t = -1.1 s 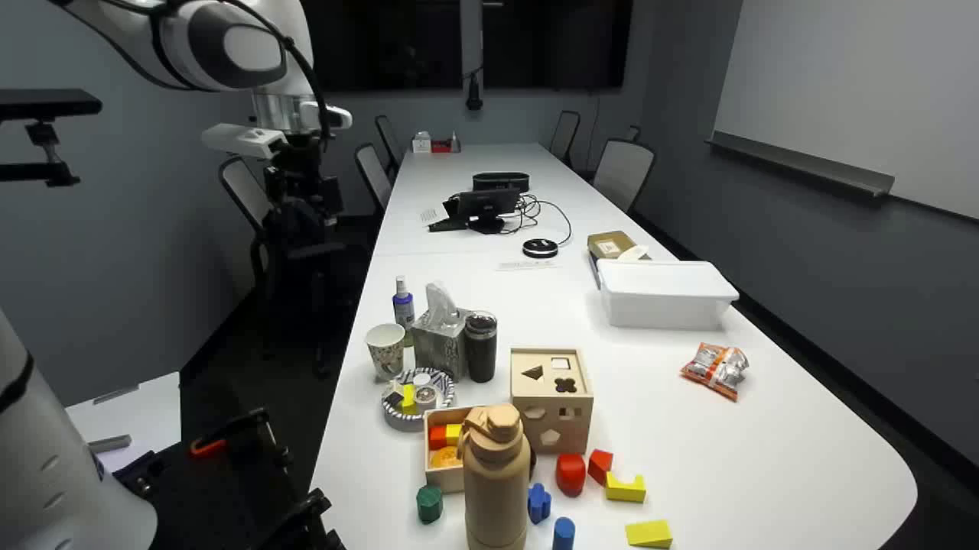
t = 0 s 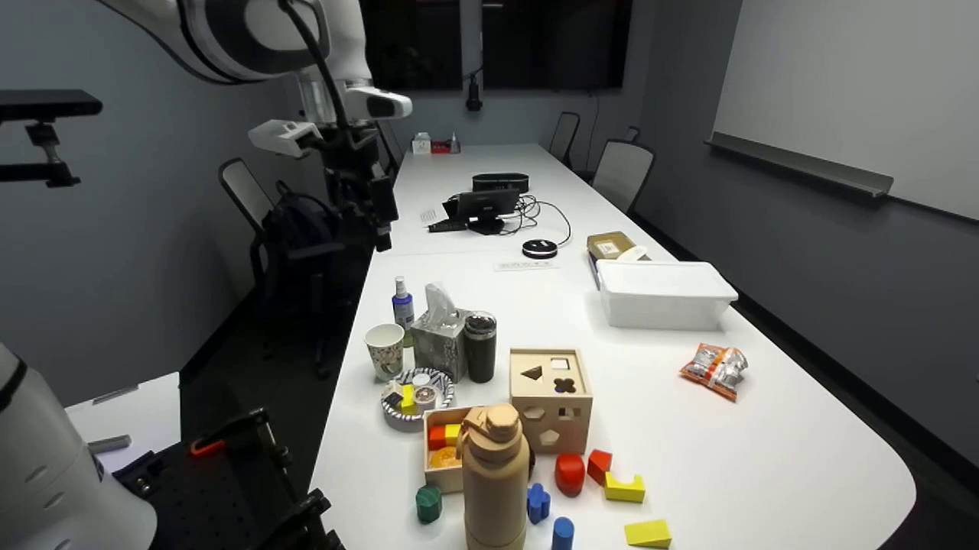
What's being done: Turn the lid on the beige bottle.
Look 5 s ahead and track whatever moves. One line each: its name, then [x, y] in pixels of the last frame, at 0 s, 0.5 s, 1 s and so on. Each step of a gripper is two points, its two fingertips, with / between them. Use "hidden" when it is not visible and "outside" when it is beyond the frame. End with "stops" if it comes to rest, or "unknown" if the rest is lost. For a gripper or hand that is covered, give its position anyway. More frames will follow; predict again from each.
gripper: [382, 247]/[352, 234] [425, 284]/[403, 261] [431, 365]/[418, 320] [473, 408]/[459, 357] [492, 427]/[479, 374] [502, 436]/[490, 386] [509, 425]/[503, 400] [510, 422]/[502, 398] [511, 408]/[497, 387] [510, 400]/[490, 384] [507, 403]/[483, 389]

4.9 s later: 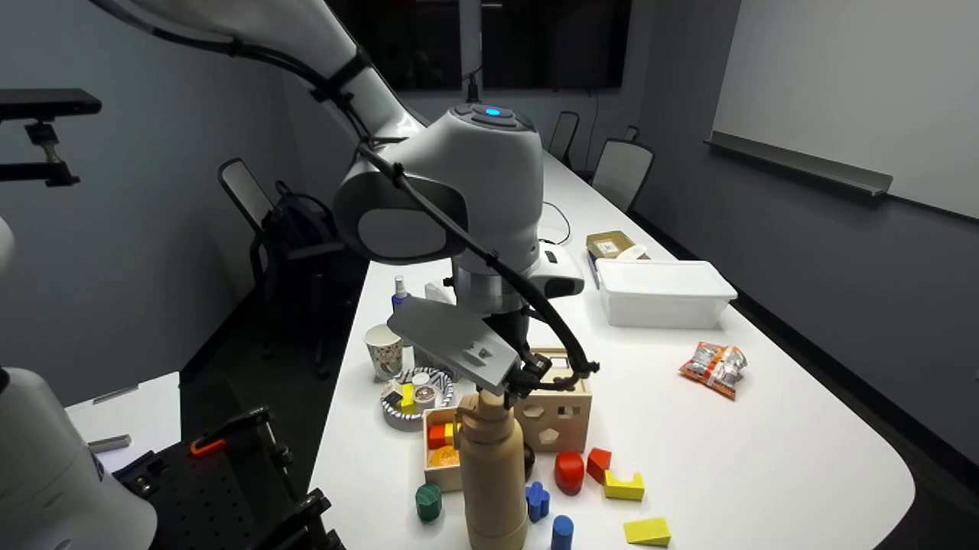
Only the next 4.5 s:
gripper: [508, 403]/[484, 389] [508, 405]/[482, 393] [514, 411]/[488, 399] [517, 411]/[490, 399] [518, 410]/[492, 399] [522, 407]/[494, 397] [521, 401]/[492, 395] [520, 404]/[490, 400] [522, 406]/[491, 404] [541, 401]/[477, 394]

